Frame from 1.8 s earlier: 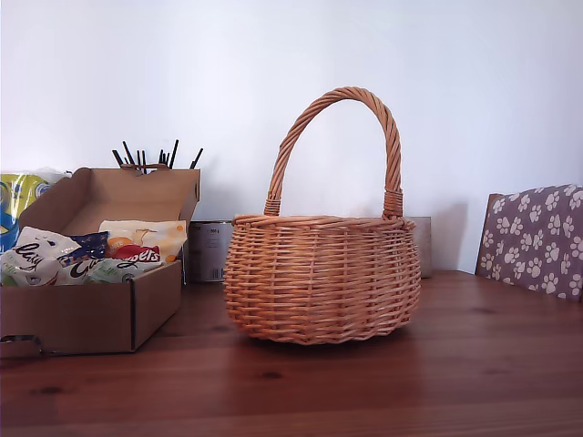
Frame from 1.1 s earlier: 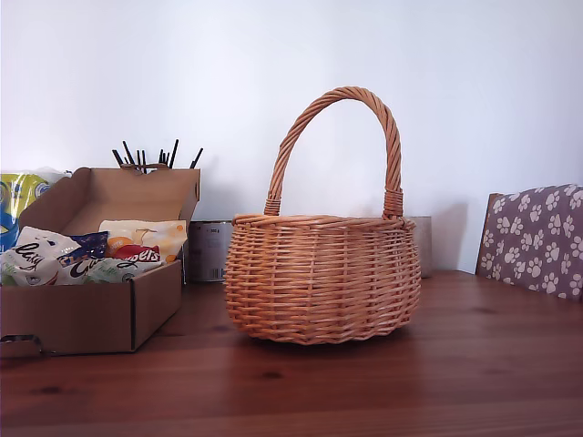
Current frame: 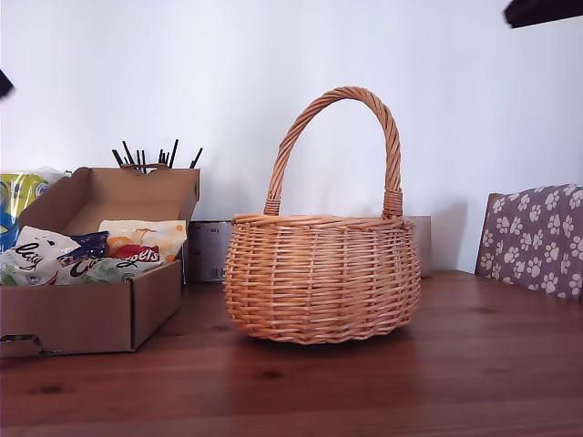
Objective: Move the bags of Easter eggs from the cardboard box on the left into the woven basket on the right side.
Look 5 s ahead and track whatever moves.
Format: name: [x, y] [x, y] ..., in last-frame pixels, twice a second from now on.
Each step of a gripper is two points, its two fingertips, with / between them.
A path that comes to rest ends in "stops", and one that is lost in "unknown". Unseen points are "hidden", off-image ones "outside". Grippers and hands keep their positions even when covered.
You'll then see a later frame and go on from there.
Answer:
white and green chocolate egg bag: [38, 261] [38, 261] [38, 261] [38, 261] [38, 261] [37, 261] [32, 260] [35, 252] [88, 205] [196, 130] [302, 101]
left gripper: [7, 94]/[13, 88] [47, 187]/[54, 183] [44, 220]/[70, 191] [33, 205]/[91, 182] [18, 211]/[97, 208] [0, 267]/[77, 269] [0, 278]/[66, 279] [15, 256]/[54, 253] [74, 190]/[92, 186] [179, 118]/[193, 107] [282, 93]/[293, 76]
right gripper: [504, 14]/[510, 26] [473, 42]/[481, 56] [465, 46]/[472, 59] stops

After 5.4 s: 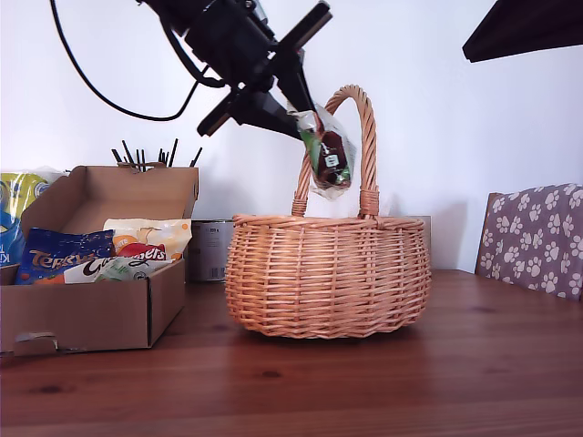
white and green chocolate egg bag: [325, 149] [328, 224] [323, 250] hidden hidden hidden hidden hidden hidden hidden hidden
white and green chocolate egg bag: [111, 280] [111, 280] [111, 280] [111, 280] [111, 280] [111, 280] [110, 280] [106, 284] [97, 279] [85, 216] [148, 118]
left gripper: [306, 140]/[317, 122] [313, 202]/[327, 191] [304, 199]/[323, 191] [261, 156]/[276, 146] [162, 153]/[169, 150] [103, 168]/[110, 165] [115, 180]/[122, 177] [108, 245]/[115, 237] [101, 286]/[107, 276] [104, 219]/[108, 211] [164, 111]/[157, 103]

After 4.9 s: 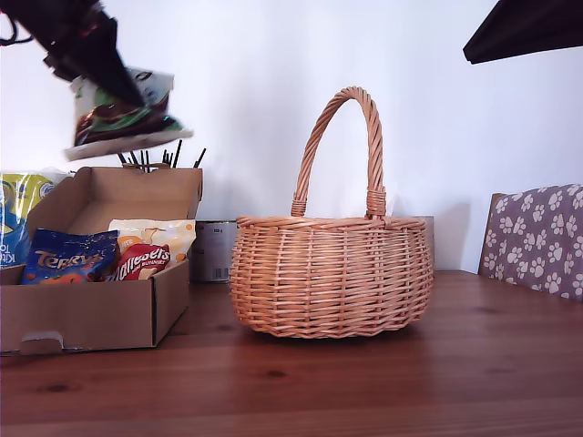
white and green chocolate egg bag: [125, 113] [242, 137] [302, 179] [308, 221] hidden hidden hidden hidden hidden hidden hidden
left gripper: [143, 106]/[137, 98] [248, 127]/[239, 122] [309, 173]/[296, 169] [322, 197]/[296, 197] [336, 193]/[295, 193] [249, 127]/[233, 129] [106, 121]/[100, 125] [53, 148]/[38, 151] [85, 183]/[23, 187] [111, 220]/[44, 219] [102, 267]/[38, 263]

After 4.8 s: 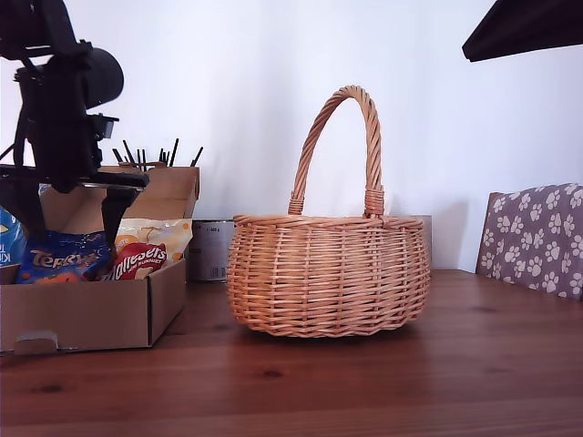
blue Terry's bag: [67, 265] [64, 267] [64, 268] [64, 269] [57, 257] [111, 174] [249, 137] [337, 179] [356, 204] [365, 206] [374, 209]
left gripper: [110, 249]/[44, 244] [90, 294]/[30, 291] [80, 296]/[34, 293] [71, 293]/[40, 290] [60, 280]/[37, 276] [115, 187]/[97, 185] [256, 145]/[241, 149] [344, 188]/[326, 194] [345, 211]/[328, 216] [324, 210]/[309, 216] [304, 209]/[290, 216]

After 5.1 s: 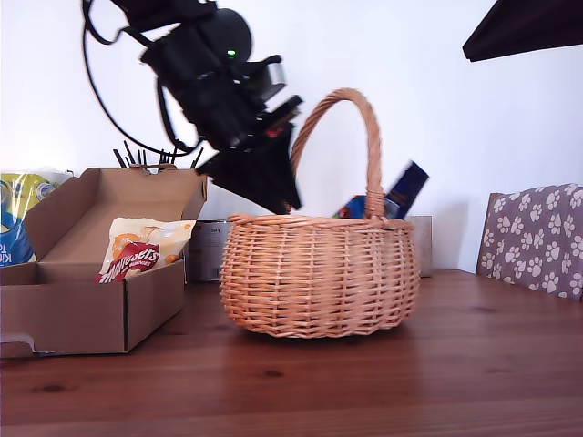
cream and red Maltesers bag: [143, 253] [143, 253] [143, 253] [143, 253] [143, 253] [143, 253] [142, 257] [139, 263] [143, 182] [235, 128] [308, 163]
left gripper: [300, 208]/[286, 216] [271, 131]/[263, 136] [163, 137]/[158, 141] [95, 171]/[85, 176] [136, 218]/[114, 219] [153, 252]/[130, 249] [151, 270]/[133, 264] [141, 278]/[129, 270] [146, 198]/[136, 192] [243, 147]/[230, 145] [314, 187]/[300, 186]

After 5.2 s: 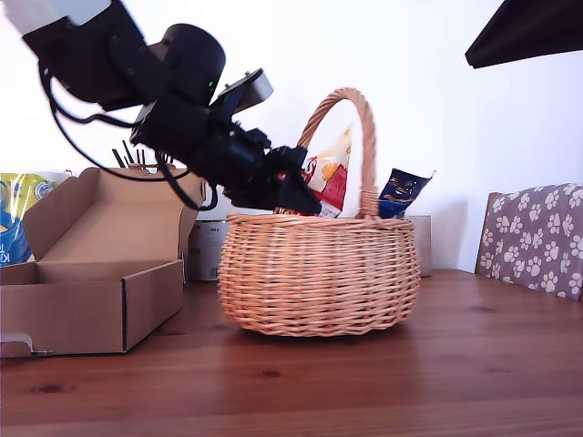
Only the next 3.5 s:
cream and red Maltesers bag: [317, 185] [319, 198] [321, 195] [296, 195] [280, 197] stops
left gripper: [321, 211]/[306, 210] [319, 218]/[296, 221] [311, 197]/[271, 207] [269, 184]/[250, 190] [167, 166]/[160, 170] outside outside outside
right gripper: [465, 55]/[474, 68] [465, 55]/[474, 68] [465, 55]/[474, 68] [469, 71]/[477, 83] [491, 91]/[498, 101] [532, 57]/[537, 66] [571, 9]/[576, 17] [579, 28]/[581, 39]

